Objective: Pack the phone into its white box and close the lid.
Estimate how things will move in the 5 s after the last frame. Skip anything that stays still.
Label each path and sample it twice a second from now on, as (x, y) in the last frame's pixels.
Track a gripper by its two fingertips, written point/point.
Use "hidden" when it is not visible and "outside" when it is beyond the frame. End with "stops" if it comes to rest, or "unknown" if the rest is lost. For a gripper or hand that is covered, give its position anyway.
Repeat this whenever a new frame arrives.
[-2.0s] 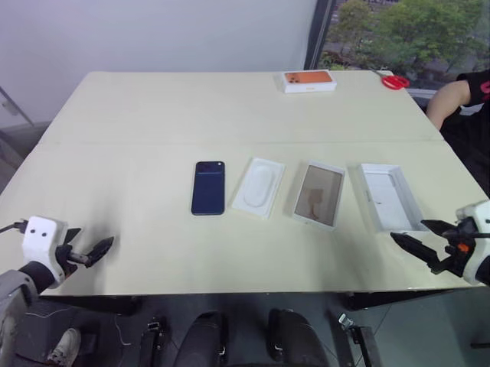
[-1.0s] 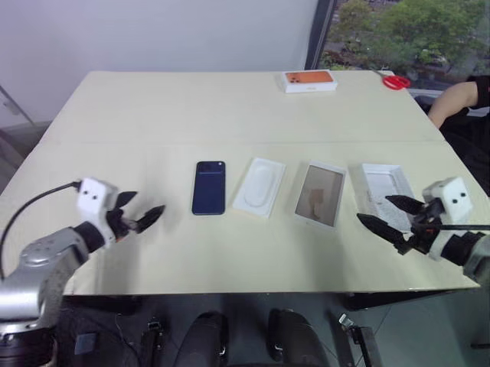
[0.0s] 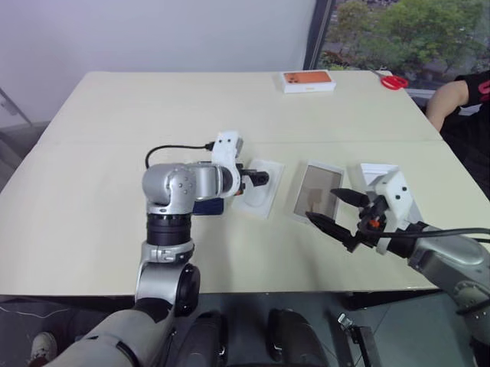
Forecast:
white insert tray: (259, 187) (258, 182) (258, 176) (259, 171) (289, 179) (319, 187) (326, 192) (324, 193) (324, 193) (322, 193) (319, 189)
left gripper: (249, 182)/(269, 177) (249, 180)/(263, 176) (249, 178)/(257, 175) (248, 174)/(250, 172) (276, 179)/(279, 177) (305, 185)/(307, 183) (306, 186)/(312, 183) (287, 179)/(303, 174) (255, 174)/(275, 173) (240, 180)/(256, 206) (247, 193)/(259, 224)
right gripper: (305, 212)/(330, 190) (305, 213)/(330, 191) (305, 215)/(330, 192) (305, 213)/(330, 191) (322, 215)/(350, 194) (340, 217)/(369, 197) (341, 217)/(369, 198) (338, 210)/(361, 196) (337, 195)/(347, 190) (324, 181)/(326, 178) (320, 181)/(322, 179)

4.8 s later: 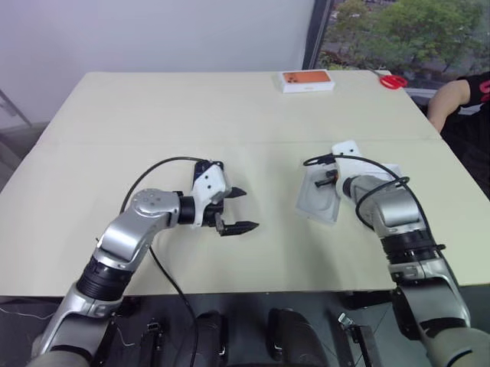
dark blue phone: (208, 188) (208, 188) (208, 188) (208, 188) (208, 188) (206, 189) (206, 186) (206, 185) (207, 183) (216, 178) (271, 182)
white insert tray: (319, 190) (318, 188) (313, 197) (308, 205) stops
white box base: (319, 192) (318, 190) (313, 199) (308, 207) stops
left gripper: (247, 193)/(260, 224) (246, 193)/(257, 224) (230, 193)/(244, 222) (208, 188)/(225, 215) (182, 187)/(199, 195) (186, 195)/(204, 191) (199, 198)/(219, 192) (196, 197)/(213, 192) (194, 196)/(202, 191) (203, 190)/(205, 187) (258, 193)/(261, 191)
right gripper: (325, 175)/(326, 173) (314, 189)/(315, 187) (303, 208)/(305, 205) (295, 211)/(296, 208) (261, 190)/(262, 188) (225, 197)/(227, 195) (216, 200)/(217, 198) (216, 201)/(218, 198) (219, 201)/(220, 199) (240, 189)/(241, 187) (311, 198)/(312, 195)

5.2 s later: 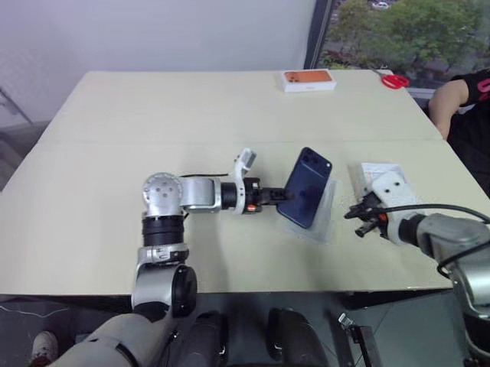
dark blue phone: (305, 187) (311, 203) (305, 203) (305, 203) (306, 204) (306, 205) stops
left gripper: (292, 196)/(295, 195) (299, 206)/(302, 205) (292, 210)/(313, 199) (284, 205)/(302, 196) (271, 196)/(281, 191) (259, 187)/(261, 186) (259, 196)/(260, 198) (250, 198)/(251, 200) (249, 199)/(249, 201) (255, 204)/(256, 206) (273, 216)/(274, 218)
right gripper: (349, 209)/(351, 206) (361, 214)/(363, 212) (358, 209)/(359, 207) (349, 204)/(350, 202) (336, 197)/(338, 195) (324, 190)/(325, 188) (294, 181)/(296, 179) (290, 188)/(292, 185) (309, 186)/(310, 184) (330, 196)/(332, 194) (328, 228)/(329, 226)

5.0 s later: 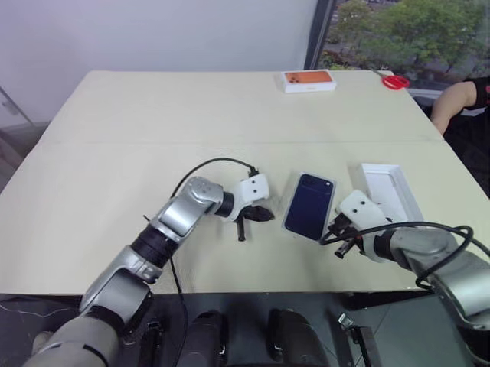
white box base: (309, 209) (304, 207) (303, 205) (305, 205) (305, 205) (305, 205) (305, 205) (305, 205) (301, 203) stops
white box lid with phone picture: (393, 199) (393, 199) (393, 199) (393, 199) (395, 199) (394, 199) (382, 182) (256, 164) (260, 197) (279, 199) (288, 208)
left gripper: (273, 216)/(274, 218) (278, 222)/(278, 224) (281, 225)/(282, 228) (285, 226)/(286, 229) (260, 208)/(261, 210) (259, 205)/(260, 207) (250, 196)/(250, 198) (219, 182)/(220, 184) (233, 187)/(234, 189) (266, 191)/(267, 194) (259, 188)/(260, 190)
right gripper: (328, 228)/(329, 226) (322, 228)/(324, 226) (324, 222)/(326, 220) (329, 220)/(331, 218) (361, 202)/(378, 174) (358, 204)/(373, 201) (361, 186)/(363, 184) (248, 171)/(251, 172) (251, 190)/(256, 193) (293, 156)/(310, 174) (317, 174)/(328, 178)

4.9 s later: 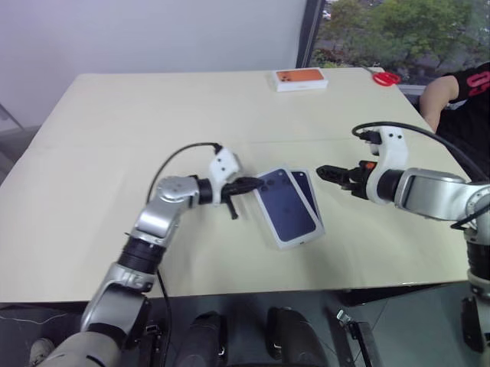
white box lid with phone picture: (287, 207) (289, 209) (290, 206) (297, 199) (304, 198) (307, 199) (305, 200) stops
left gripper: (263, 180)/(264, 183) (243, 218)/(243, 220) (266, 209)/(266, 212) (271, 196)/(271, 198) (278, 193)/(279, 195) (280, 196)/(281, 198) (279, 196)/(280, 199) (281, 186)/(281, 188) (285, 179)/(285, 181) (288, 176)/(289, 178) (266, 171)/(267, 173)
right gripper: (316, 171)/(329, 176) (322, 189)/(323, 187) (308, 193)/(309, 190) (316, 188)/(317, 186) (325, 195)/(326, 193) (327, 198)/(328, 195) (326, 198)/(327, 196) (332, 191)/(334, 189) (330, 193)/(331, 191) (319, 203)/(320, 201) (323, 200)/(325, 198)

